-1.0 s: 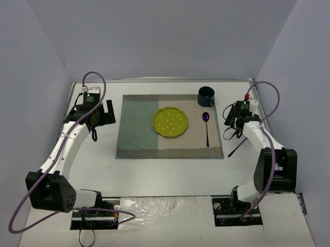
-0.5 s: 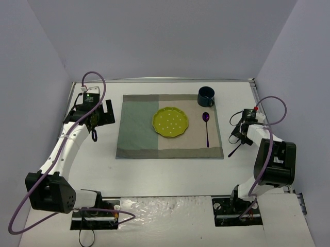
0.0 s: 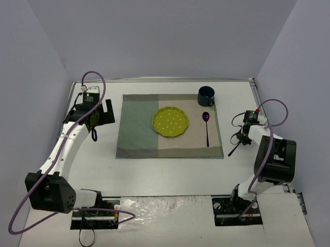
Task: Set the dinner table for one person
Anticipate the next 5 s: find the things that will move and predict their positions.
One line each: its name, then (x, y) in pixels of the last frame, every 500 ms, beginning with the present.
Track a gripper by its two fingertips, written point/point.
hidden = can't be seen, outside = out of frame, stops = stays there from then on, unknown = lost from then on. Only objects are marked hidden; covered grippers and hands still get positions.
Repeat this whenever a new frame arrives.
purple metal fork: (241, 141) (238, 138) (178, 119) (145, 119) (142, 128) (141, 129) stops
left gripper: (108, 100)/(80, 105) (108, 100)/(80, 105) (102, 107)/(73, 112) (100, 113)/(70, 119) (100, 113)/(69, 119) (100, 113)/(69, 119) (99, 113)/(69, 119) (99, 113)/(69, 119) (99, 114)/(68, 120) (98, 112)/(68, 119) (93, 108)/(60, 117)
right gripper: (240, 137)/(244, 139) (237, 134)/(242, 136) (176, 117)/(180, 117) (143, 118)/(147, 118) (140, 126)/(144, 126) (139, 128)/(143, 128) (137, 128)/(141, 128) (136, 128)/(141, 128) (133, 128)/(146, 129) (161, 110)/(187, 110) (220, 115)/(253, 123)

